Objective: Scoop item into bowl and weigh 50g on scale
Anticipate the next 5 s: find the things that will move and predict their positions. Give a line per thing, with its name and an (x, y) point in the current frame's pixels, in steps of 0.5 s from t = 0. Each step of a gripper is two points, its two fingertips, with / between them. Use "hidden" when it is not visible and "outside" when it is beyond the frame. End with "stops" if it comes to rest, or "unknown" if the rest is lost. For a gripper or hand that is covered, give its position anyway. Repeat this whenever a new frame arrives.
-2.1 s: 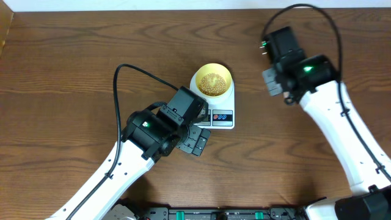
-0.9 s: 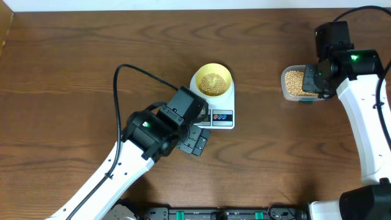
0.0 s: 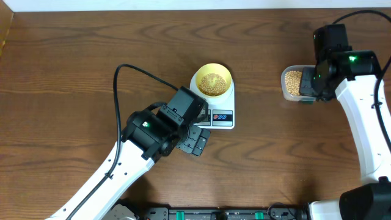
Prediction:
yellow measuring scoop: hidden hidden hidden hidden (313, 81) (311, 82) (307, 84) (304, 85) stops
robot's right gripper: (315, 90)/(315, 90) (310, 97)/(310, 97) (310, 100)/(310, 100) (305, 102)/(305, 102) (306, 99)/(306, 99) (301, 100)/(301, 100) (301, 100)/(301, 100) (300, 100)/(300, 100) (301, 100)/(301, 100) (306, 99)/(306, 99) (305, 99)/(305, 99)

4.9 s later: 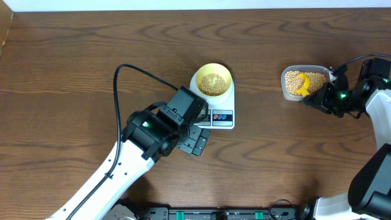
yellow measuring scoop: (302, 84) (304, 82) (305, 79) (306, 76) (305, 72) (292, 63) (264, 47) (241, 47) (226, 56) (220, 64) (218, 70)
robot's right gripper: (305, 100)/(305, 100) (311, 97)/(311, 97) (312, 95)/(312, 95) (312, 94)/(312, 94) (312, 90)/(312, 90) (301, 85)/(301, 85) (271, 65)/(271, 65) (253, 69)/(253, 69) (239, 77)/(239, 77) (235, 82)/(235, 82) (231, 88)/(231, 88)

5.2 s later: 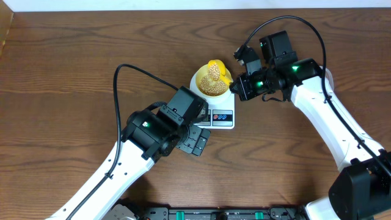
yellow measuring scoop: (218, 71) (218, 72) (218, 72) (218, 73) (217, 74) (218, 74) (217, 73) (216, 70) (221, 59) (335, 35) (362, 37)
robot's right gripper: (232, 88)/(232, 88) (232, 90)/(232, 90) (232, 90)/(232, 90) (232, 90)/(232, 90) (230, 92)/(230, 92) (232, 91)/(232, 91) (231, 92)/(231, 92) (233, 90)/(233, 90) (241, 76)/(241, 76) (341, 58)/(341, 58) (360, 60)/(360, 60)

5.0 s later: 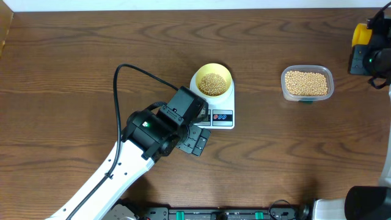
yellow measuring scoop: (362, 37) (361, 47) (344, 56) hidden (332, 76) (328, 78) (325, 79) (318, 82) (314, 82) (310, 84) (307, 85)
robot's right gripper: (360, 60)/(360, 60) (349, 67)/(349, 67) (330, 79)/(330, 79) (328, 98)/(328, 98) (324, 98)/(324, 98) (320, 98)/(320, 98) (318, 102)/(318, 102) (312, 103)/(312, 103) (309, 103)/(309, 103) (306, 104)/(306, 104) (302, 102)/(302, 102)

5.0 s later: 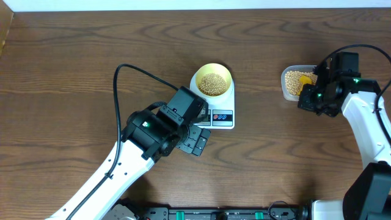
yellow measuring scoop: (307, 85) (305, 84) (302, 84) (301, 84) (301, 82) (307, 84) (307, 84) (303, 83) (303, 78) (301, 69) (282, 57)
robot's right gripper: (302, 102)/(302, 102) (304, 101)/(304, 101) (300, 101)/(300, 101) (302, 100)/(302, 100) (303, 98)/(303, 98) (314, 101)/(314, 101) (311, 100)/(311, 100) (308, 99)/(308, 99) (308, 100)/(308, 100) (312, 87)/(312, 87) (291, 78)/(291, 78)

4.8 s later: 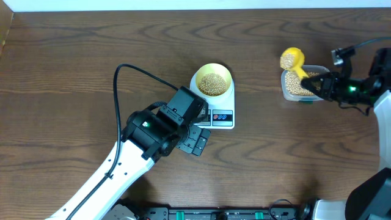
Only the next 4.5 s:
yellow measuring scoop: (294, 61) (265, 52) (245, 47) (237, 54) (227, 61) (220, 66) (216, 71) (218, 70) (220, 69) (222, 69)
robot's right gripper: (302, 82)/(302, 82) (276, 74)/(276, 74) (259, 70)/(259, 70) (253, 75)/(253, 75) (244, 81)/(244, 81) (239, 84)/(239, 84) (233, 90)/(233, 90) (236, 89)/(236, 89) (236, 89)/(236, 89) (238, 86)/(238, 86)

